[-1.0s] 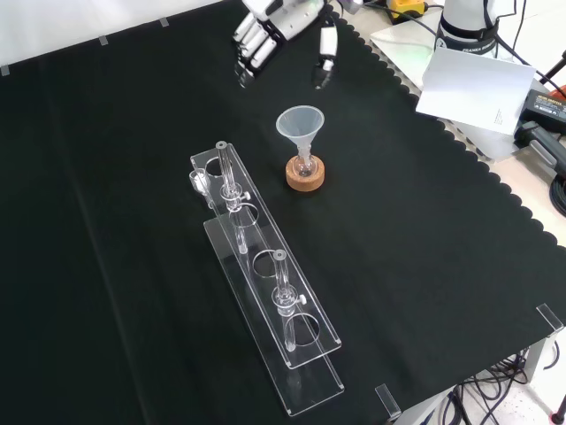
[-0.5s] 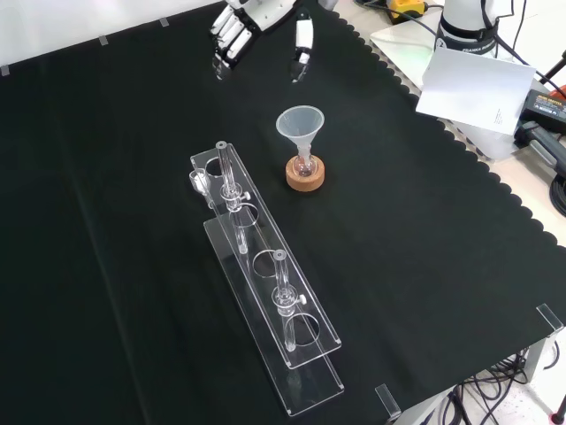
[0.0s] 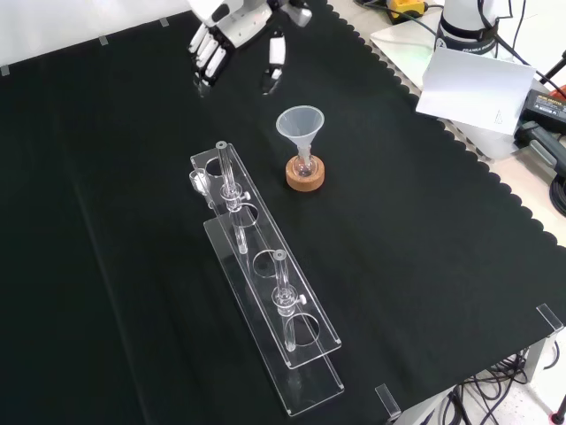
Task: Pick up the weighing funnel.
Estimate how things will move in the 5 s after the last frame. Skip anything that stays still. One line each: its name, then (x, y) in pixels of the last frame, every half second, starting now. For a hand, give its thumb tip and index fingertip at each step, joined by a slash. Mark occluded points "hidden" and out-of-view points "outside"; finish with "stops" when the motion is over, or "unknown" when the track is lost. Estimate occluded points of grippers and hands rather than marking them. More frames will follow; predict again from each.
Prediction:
white five-fingered robot hand: (266, 92)/(203, 95) (243, 114)/(186, 118) (234, 139)/(181, 146) (230, 158)/(176, 163) (227, 166)/(173, 173) (223, 169)/(172, 178) (221, 171)/(177, 180) (216, 173)/(175, 184) (215, 176)/(177, 187) (214, 173)/(178, 182) (213, 169)/(180, 175)

